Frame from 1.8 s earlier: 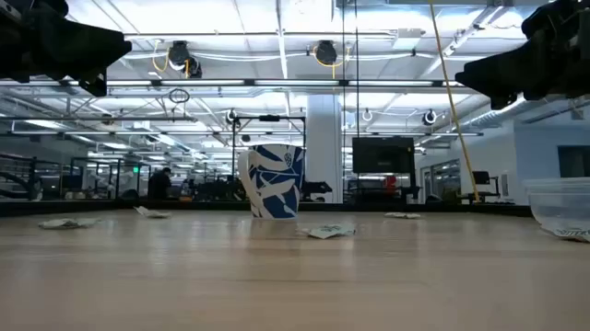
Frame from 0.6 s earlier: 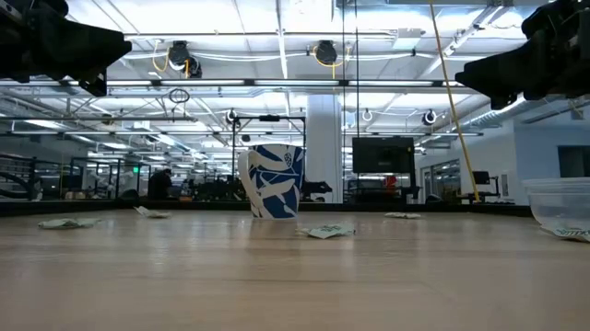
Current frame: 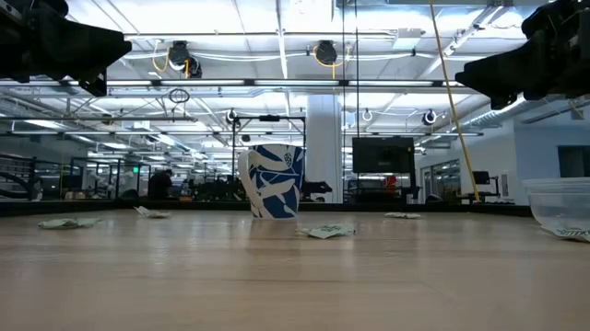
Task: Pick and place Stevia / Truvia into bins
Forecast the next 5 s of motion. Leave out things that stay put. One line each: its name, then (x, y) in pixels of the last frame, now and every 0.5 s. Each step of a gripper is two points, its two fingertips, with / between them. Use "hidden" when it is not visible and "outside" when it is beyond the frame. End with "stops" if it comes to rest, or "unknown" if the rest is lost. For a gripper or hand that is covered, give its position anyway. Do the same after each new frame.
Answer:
robot's left gripper: (129, 44)/(121, 36) (129, 44)/(121, 36) (129, 44)/(121, 36) (129, 44)/(121, 36) (129, 44)/(121, 36) (129, 44)/(121, 35) (129, 44)/(121, 35) (136, 50)/(131, 40) (147, 107)/(148, 99) (144, 160)/(150, 154) (130, 200)/(137, 196)
robot's right gripper: (468, 86)/(461, 93) (468, 86)/(461, 93) (468, 86)/(461, 93) (468, 86)/(461, 93) (468, 87)/(461, 93) (468, 86)/(461, 93) (468, 79)/(461, 90) (466, 75)/(459, 83) (464, 96)/(458, 106) (458, 69)/(453, 80) (444, 85)/(443, 93)

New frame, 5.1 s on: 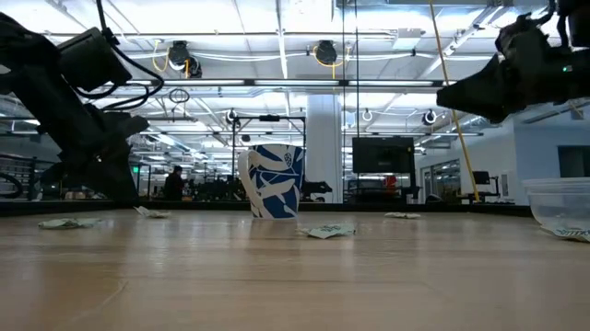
pale green sweetener packet: (152, 213) (152, 213) (152, 214) (148, 213) (144, 160) (95, 58) hidden hidden hidden hidden hidden
robot's left gripper: (129, 201)/(137, 197) (137, 209)/(145, 205) (139, 216)/(147, 212) (141, 215)/(142, 215) (155, 151)/(155, 151) (46, 44)/(46, 44) outside outside outside outside outside
robot's right gripper: (441, 94)/(442, 100) (434, 105)/(436, 111) (427, 127)/(432, 129) (429, 155)/(434, 156) (428, 154)/(433, 156) (429, 157)/(434, 160) (426, 153)/(432, 156) stops

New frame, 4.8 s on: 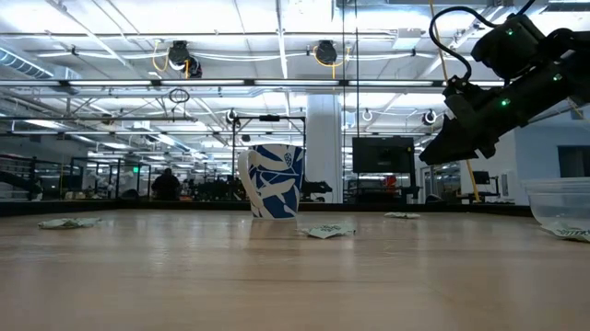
pale green sweetener packet: (402, 215) (402, 215) (402, 215) (402, 215) (402, 215) (402, 215) (403, 214) (452, 198) (513, 179) (564, 165) (576, 186)
robot's left gripper: outside outside (68, 50)/(64, 34) (139, 62)/(140, 54) (143, 66)/(145, 59) stops
robot's right gripper: (426, 153)/(431, 156) (426, 153)/(431, 156) (421, 161)/(423, 165) (413, 192)/(413, 188) (408, 207)/(408, 204) (411, 215)/(412, 211) (412, 211)/(412, 211) (398, 157)/(398, 157) (451, 105)/(451, 105) (551, 146)/(551, 146) (567, 179)/(567, 179)

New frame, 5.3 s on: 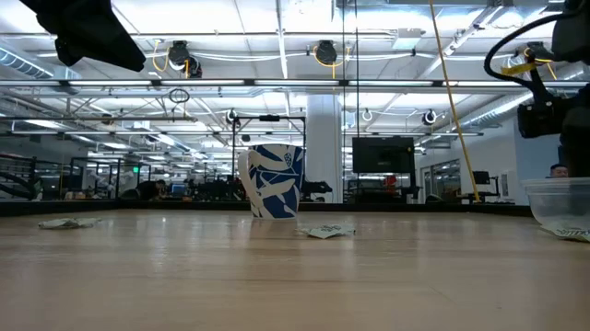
pale green sweetener packet: (584, 207) (581, 220) stops
pale green sweetener packet: (69, 223) (69, 223) (69, 223) (69, 223) (69, 223) (69, 223) (70, 223) (55, 188) (41, 137) hidden hidden
robot's left gripper: (143, 67)/(144, 60) (143, 67)/(144, 60) (144, 67)/(145, 60) (131, 89)/(134, 81) (80, 184)/(86, 181) (65, 222)/(73, 219) (71, 224)/(80, 220) (70, 207)/(70, 207) outside outside outside
robot's right gripper: (581, 201)/(581, 202) outside (494, 105)/(493, 107) (433, 35)/(433, 37) (433, 40)/(432, 43) (433, 42)/(432, 45) (433, 43)/(432, 45) (433, 43)/(432, 45) (434, 47)/(433, 49) (435, 55)/(434, 58) (434, 49)/(433, 52)

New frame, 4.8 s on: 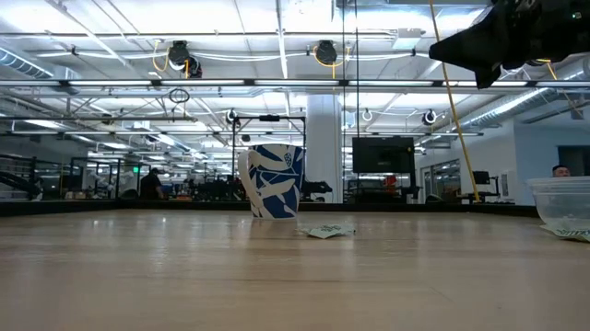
green-lettered Stevia packet: (572, 234) (572, 234) (572, 234) (572, 234) (572, 234) (572, 234) (570, 234) (568, 233) (566, 231) (558, 224) (548, 214)
robot's left gripper: outside outside outside outside outside (122, 46)/(123, 42) (143, 60)/(145, 57) stops
robot's right gripper: (434, 52)/(433, 54) (434, 50)/(433, 52) (434, 50)/(433, 52) (435, 51)/(434, 53) (447, 39)/(436, 51) (465, 122)/(449, 131) (554, 189)/(530, 198) (557, 224)/(533, 227) (540, 226)/(535, 227) (524, 217)/(524, 217) (506, 176)/(506, 176)

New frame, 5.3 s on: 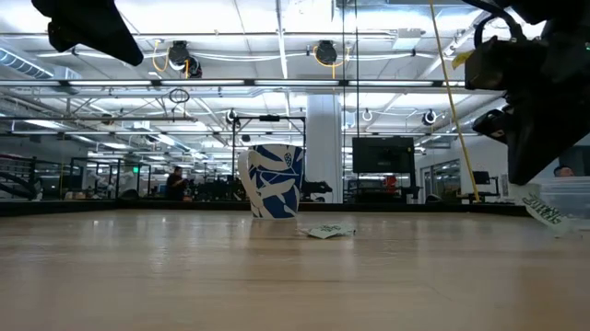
green-lettered Stevia packet: (542, 208) (548, 213) (554, 219) (557, 222) (555, 222) (548, 222) (527, 217) (545, 148) (579, 170) (586, 199) (585, 213)
robot's right gripper: (515, 174)/(515, 174) (524, 154)/(524, 154) (535, 142)/(533, 143) (565, 198)/(541, 196) outside/(565, 210) (578, 218)/(553, 215) (543, 218)/(540, 218) (534, 132)/(533, 132) outside outside (588, 182)/(579, 181)

